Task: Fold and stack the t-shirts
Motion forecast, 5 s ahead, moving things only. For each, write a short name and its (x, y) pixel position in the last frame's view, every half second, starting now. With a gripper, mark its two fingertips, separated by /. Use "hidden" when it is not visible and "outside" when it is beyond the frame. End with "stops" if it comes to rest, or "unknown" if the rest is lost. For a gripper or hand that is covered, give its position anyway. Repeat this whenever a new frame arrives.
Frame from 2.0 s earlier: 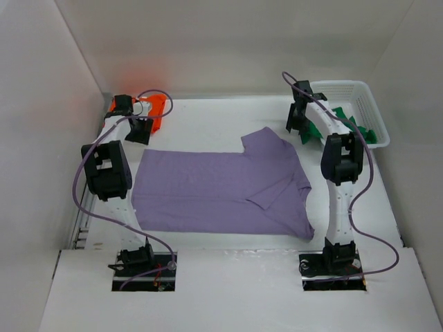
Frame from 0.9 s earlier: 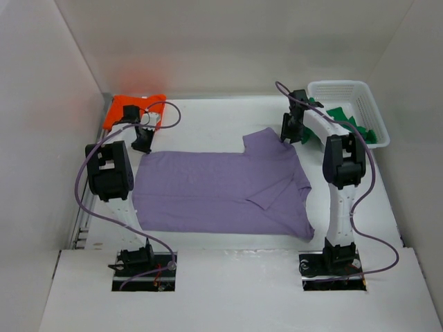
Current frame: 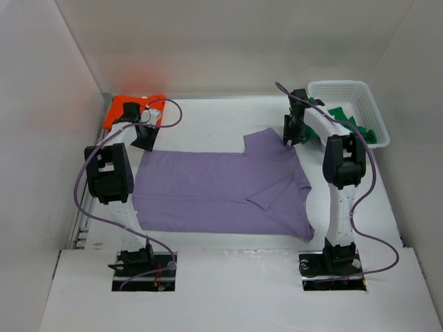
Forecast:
purple t-shirt: (227, 188) (227, 188) (228, 189) (228, 190) (228, 190) (227, 191) (224, 197) (221, 203) stops
robot's left gripper: (143, 147)/(152, 150) (152, 152)/(153, 153) (150, 160)/(152, 161) (156, 166)/(157, 167) (155, 161)/(156, 162) (152, 161)/(153, 162) (147, 161)/(148, 162) (139, 173)/(141, 174) (138, 159)/(140, 160) (136, 184)/(140, 188) (127, 171)/(135, 182)
robot's right gripper: (286, 145)/(291, 145) (289, 143)/(289, 143) (285, 151)/(287, 151) (267, 122)/(280, 123) (272, 134)/(274, 133) (268, 137)/(268, 137) (283, 147)/(283, 147) (280, 192)/(280, 192) (287, 194)/(287, 194) (283, 203)/(283, 203) (281, 205)/(284, 205)

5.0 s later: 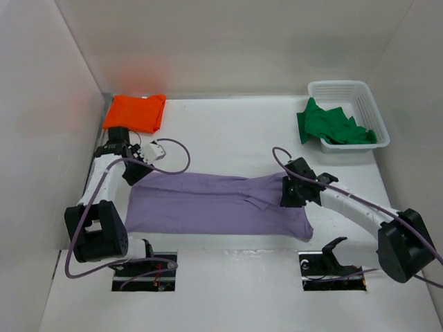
robot's left gripper: (129, 169)/(136, 180) (136, 180)/(141, 189) (133, 176)/(140, 188) (156, 146)/(163, 159) (207, 165)/(208, 180) (247, 193)/(241, 205) (239, 195)/(235, 206) (229, 188)/(226, 200) (229, 189)/(226, 201) (247, 191)/(242, 203) (252, 206)/(246, 212)
robot's right gripper: (281, 205)/(285, 205) (270, 181)/(273, 181) (259, 184)/(265, 183) (255, 194)/(255, 194) (266, 210)/(270, 210) (281, 204)/(287, 206) (272, 211)/(279, 212) (272, 210)/(277, 210) (277, 213)/(277, 213) (287, 213)/(287, 213) (290, 214)/(290, 214)

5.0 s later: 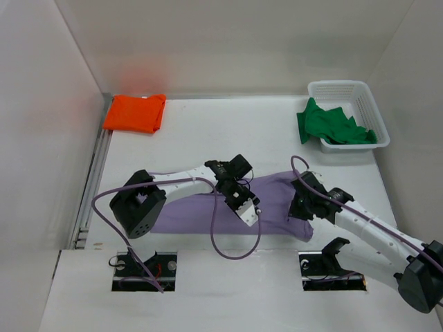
purple t-shirt: (219, 204) (219, 204) (219, 204) (219, 204) (219, 204) (219, 204) (219, 204) (216, 201) (217, 172) (217, 168) (217, 168)
robot's left gripper: (253, 206)/(246, 212) (254, 216)/(249, 220) (252, 216)/(250, 217) (248, 209)/(246, 211) (246, 214)/(242, 217) (217, 166)/(212, 180) (143, 160)/(149, 172) (130, 162)/(137, 171) (114, 168)/(124, 178) (120, 169)/(130, 177) (124, 167)/(135, 175)
robot's right gripper: (290, 214)/(290, 214) (289, 215)/(289, 215) (289, 214)/(289, 214) (297, 224)/(297, 224) (297, 229)/(299, 229) (307, 185)/(315, 188) (295, 176)/(307, 178) (298, 175)/(298, 175) (275, 116)/(279, 116) (293, 122)/(305, 124) (288, 145)/(301, 151)

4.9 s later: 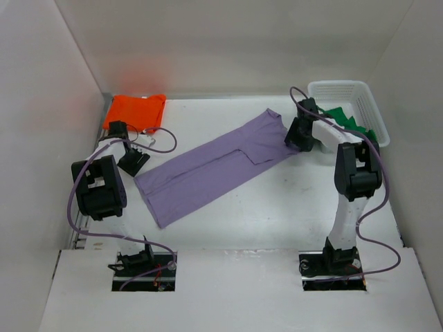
purple t-shirt: (217, 168) (217, 168) (217, 168) (217, 168) (217, 168) (217, 170) (215, 174) stops
robot's left gripper: (124, 167)/(134, 175) (131, 165)/(142, 173) (133, 160)/(144, 168) (141, 166)/(151, 172) (139, 168)/(150, 173) (143, 170)/(150, 173) (150, 178)/(152, 178) (154, 205)/(155, 206) (176, 204)/(178, 206) (162, 202)/(166, 204) (158, 201)/(162, 204)
robot's right gripper: (289, 145)/(301, 150) (291, 140)/(291, 140) (289, 142)/(295, 143) (284, 143)/(292, 150) (297, 148)/(303, 157) (301, 151)/(301, 151) (296, 149)/(296, 149) (283, 119)/(283, 119) (266, 114)/(267, 115) (283, 123)/(291, 126) (241, 173)/(252, 175)

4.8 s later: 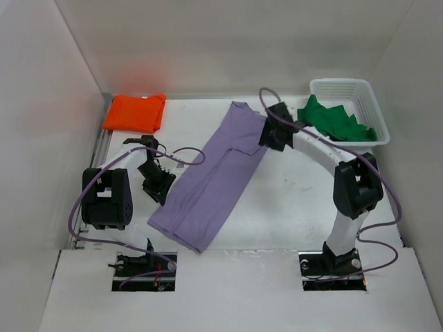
purple t-shirt: (216, 176) (216, 176) (216, 176) (216, 176) (221, 175) (229, 175) (232, 178) (232, 178) (234, 172) (238, 161) (238, 157)
robot's left gripper: (159, 202)/(164, 204) (153, 194)/(160, 197) (142, 193)/(153, 194) (142, 192)/(154, 193) (154, 189)/(164, 196) (174, 206)/(168, 219) (178, 230)/(168, 238) (177, 230)/(175, 231) (190, 214)/(189, 216) (201, 169)/(201, 171) (208, 146)/(208, 148)
robot's right gripper: (261, 144)/(271, 147) (228, 195)/(240, 196) (214, 240)/(227, 243) (201, 239)/(212, 243) (214, 237)/(214, 237) (244, 232)/(244, 232) (232, 238)/(236, 240) (231, 247)/(233, 248) (231, 243)/(231, 243) (248, 196)/(248, 196) (255, 174)/(255, 174)

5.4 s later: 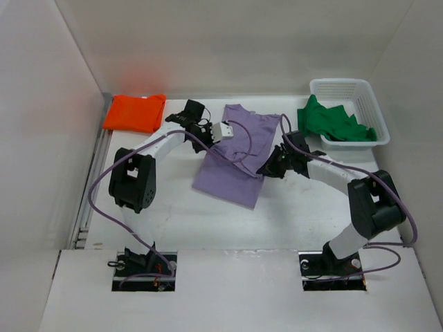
purple t-shirt: (238, 157) (238, 156) (238, 156) (238, 156) (238, 156) (238, 155) (239, 154) (239, 156) (239, 160) (239, 165) (239, 171)
robot's left gripper: (208, 147)/(209, 149) (204, 127)/(208, 138) (203, 134)/(206, 146) (201, 134)/(210, 144) (205, 147)/(211, 152) (216, 148)/(218, 149) (205, 136)/(214, 144) (192, 149)/(202, 159) (197, 179)/(201, 182) (202, 201)/(207, 206) (207, 211)/(207, 228)
robot's right gripper: (257, 172)/(257, 172) (261, 152)/(266, 156) (267, 148)/(268, 149) (258, 151)/(266, 154) (263, 163)/(268, 164) (264, 161)/(264, 161) (264, 157)/(274, 160) (256, 189)/(268, 194) (246, 197)/(254, 201) (257, 211)/(257, 211) (268, 216)/(273, 218)

